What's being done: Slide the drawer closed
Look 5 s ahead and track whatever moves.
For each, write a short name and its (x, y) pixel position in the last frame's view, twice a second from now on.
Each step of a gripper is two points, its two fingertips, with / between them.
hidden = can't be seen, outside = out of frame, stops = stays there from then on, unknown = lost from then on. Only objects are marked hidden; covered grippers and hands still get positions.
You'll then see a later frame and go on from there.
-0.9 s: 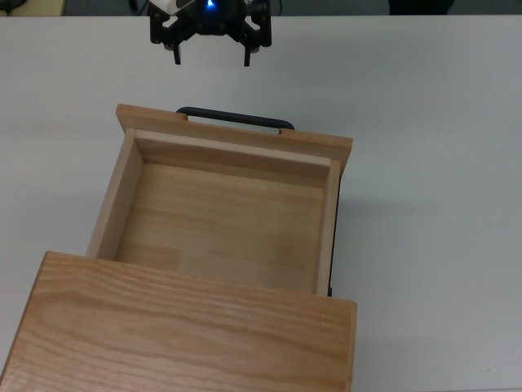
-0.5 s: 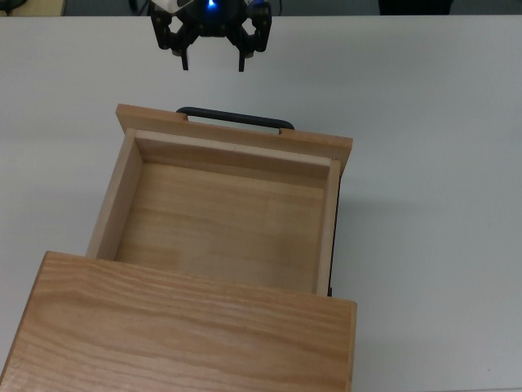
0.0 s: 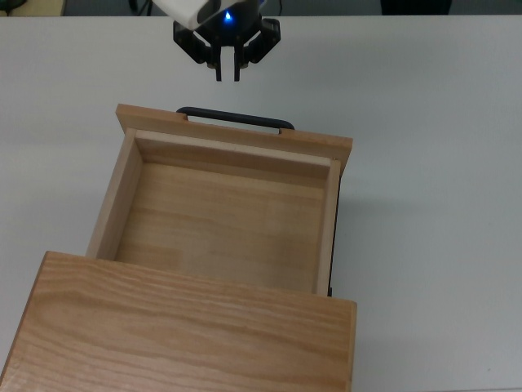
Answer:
wooden drawer with black handle: (219, 220) (218, 223) (212, 249) (199, 306) (186, 365) (184, 376) stops
black two-finger gripper: (219, 80)/(237, 80) (228, 111)/(237, 111) (224, 150)/(229, 150) (202, 202)/(208, 202) (179, 244)/(185, 244) (171, 246)/(177, 246) (164, 202)/(171, 203) (170, 132)/(189, 134) (168, 83)/(208, 87) (156, 77)/(221, 83) (154, 76)/(223, 81)

